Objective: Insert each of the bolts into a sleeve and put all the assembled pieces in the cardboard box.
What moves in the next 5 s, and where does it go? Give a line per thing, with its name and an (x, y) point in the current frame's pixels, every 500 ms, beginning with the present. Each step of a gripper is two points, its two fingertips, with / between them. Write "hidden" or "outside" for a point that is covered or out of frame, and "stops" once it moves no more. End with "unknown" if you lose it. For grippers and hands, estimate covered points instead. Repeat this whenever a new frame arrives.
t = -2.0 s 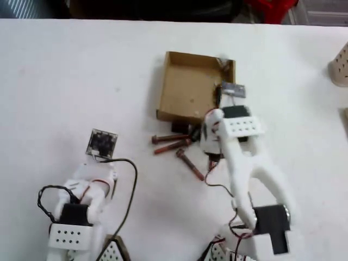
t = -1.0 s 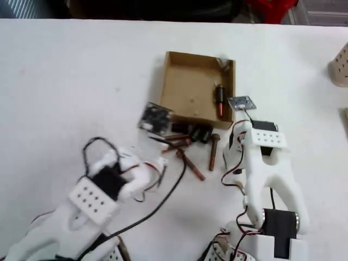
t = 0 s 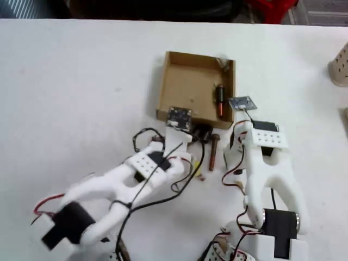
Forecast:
copper-colored bolt: (190, 165) (170, 165) (150, 166) (129, 165) (104, 158) (106, 158) (106, 158) (105, 155) (104, 150) (104, 150) (107, 149)
left gripper: (183, 166)/(197, 164) (164, 164)/(176, 163) (146, 162)/(154, 161) (126, 159)/(132, 158) (101, 152)/(107, 151) (100, 152)/(122, 141) (100, 152)/(114, 147) (100, 148)/(108, 147) (99, 143)/(110, 141) (98, 143)/(118, 136) (100, 143)/(118, 136)

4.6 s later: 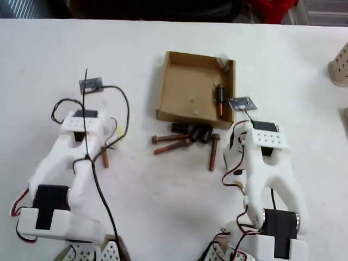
copper-colored bolt: (104, 150) (108, 149) (113, 148) (111, 148) (110, 149) (109, 150) (108, 149) (107, 149) (107, 148) (106, 148) (106, 145)
black sleeve: (238, 167) (238, 167) (238, 167) hidden hidden hidden hidden hidden (160, 128) (156, 130) (147, 147)
left gripper: (98, 143)/(119, 135) (101, 144)/(118, 136) (104, 144)/(117, 137) (104, 144)/(115, 138) (104, 144)/(113, 140) (103, 144)/(110, 141) (103, 144)/(110, 141) (102, 143)/(110, 141) (102, 143)/(109, 141) (102, 143)/(109, 141) (102, 139)/(109, 138)
right gripper: (233, 167)/(244, 167) (233, 167)/(244, 167) (233, 167)/(244, 167) (214, 164)/(225, 162) (195, 161)/(206, 158) (177, 158)/(186, 153) (168, 147)/(179, 143) (159, 136)/(171, 132) (153, 129)/(165, 125) (149, 132)/(161, 127) (140, 150)/(152, 144)

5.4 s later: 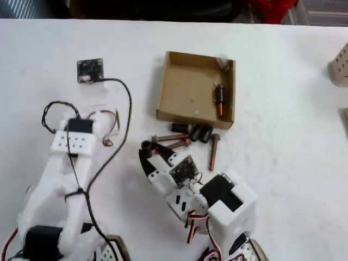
copper-colored bolt: (105, 130) (122, 106) (138, 101) (138, 110) (138, 118) (138, 118) (135, 122) (137, 125) (138, 127) (142, 134) (144, 134)
left gripper: (101, 127)/(108, 126) (119, 104)/(125, 103) (135, 101)/(144, 100) (135, 111)/(143, 110) (134, 119)/(143, 118) (134, 119)/(143, 119) (131, 123)/(140, 123) (134, 126)/(142, 126) (135, 128)/(144, 128) (138, 134)/(148, 135) (139, 133)/(150, 134)

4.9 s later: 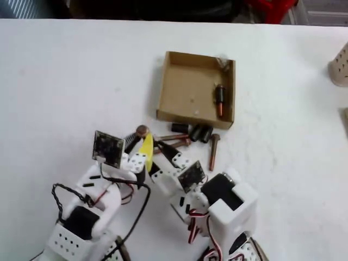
copper-colored bolt: (143, 134) (150, 136) (151, 135) (148, 130) hidden (154, 138) (173, 128) (197, 124) (204, 122) (208, 114) (209, 102)
black sleeve: (151, 144) (152, 144) (153, 143) (152, 143) (152, 143) (155, 141) (172, 131) (197, 127) (203, 124) (208, 115) (209, 100)
left gripper: (139, 133)/(150, 133) (140, 134)/(154, 138) (139, 131)/(155, 137) (134, 125)/(152, 128) (131, 124)/(146, 127) (110, 122)/(113, 123) (95, 138)/(99, 138) (92, 157)/(97, 157) (92, 166)/(97, 167) (92, 170)/(97, 170) (92, 170)/(96, 170)
right gripper: (145, 147)/(156, 141) (146, 145)/(158, 140) (146, 145)/(158, 140) (146, 145)/(157, 139) (146, 145)/(157, 139) (149, 142)/(160, 137) (166, 130)/(178, 126) (190, 126)/(203, 123) (197, 122)/(210, 121) (201, 113)/(214, 111) (202, 100)/(215, 98)

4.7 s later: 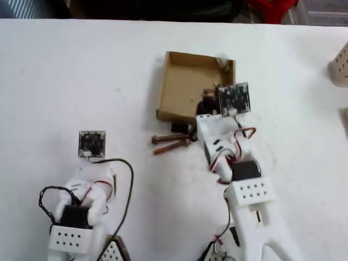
copper-colored bolt: (208, 105) (209, 100) (211, 96) (211, 101) stops
black sleeve: (208, 105) (209, 97) (210, 92) (210, 95) hidden hidden (211, 95) stops
copper-colored bolt: hidden hidden (214, 152) (214, 152) (214, 152) (214, 152) (214, 152) (215, 153) (217, 153) (217, 154) (220, 163)
black sleeve: hidden hidden (206, 134) (206, 134) (206, 134) (206, 134) (206, 134) (207, 135) (207, 135) (208, 135) (218, 144)
right gripper: (201, 103)/(214, 102) (203, 97)/(215, 96) (205, 93)/(217, 92) (205, 97)/(218, 95) (209, 99)/(222, 97) (203, 121)/(218, 119) (199, 138)/(214, 136) (200, 136)/(214, 137) (201, 135)/(214, 138) (202, 135)/(214, 138) (212, 142)/(224, 145)

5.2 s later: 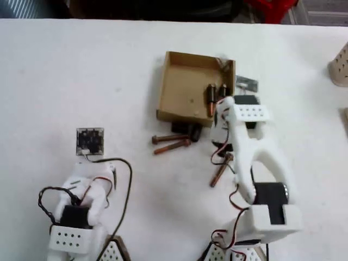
copper-colored bolt: (221, 170) (221, 170) (221, 170) (221, 170) (221, 170) (221, 170) (221, 170) (219, 170) (194, 162) (153, 149) (122, 141)
black sleeve: (225, 150) (255, 166) (271, 183) hidden hidden hidden hidden hidden hidden hidden hidden
left gripper: (92, 162)/(96, 163) (91, 160)/(96, 160) (97, 152)/(102, 153) (118, 147)/(124, 149) (154, 153)/(162, 157) (190, 158)/(201, 165) (219, 162)/(231, 171) (218, 163)/(226, 168) (194, 155)/(200, 158) (151, 143)/(158, 145) (118, 136)/(125, 136)
right gripper: (219, 147)/(231, 151) (249, 163)/(261, 167) (268, 181)/(280, 185) (278, 180)/(289, 185) (280, 183)/(291, 188) (281, 185)/(292, 190) (283, 187)/(294, 192) (283, 187)/(294, 192) (283, 187)/(294, 192) (276, 184)/(287, 189) (260, 179)/(272, 182)

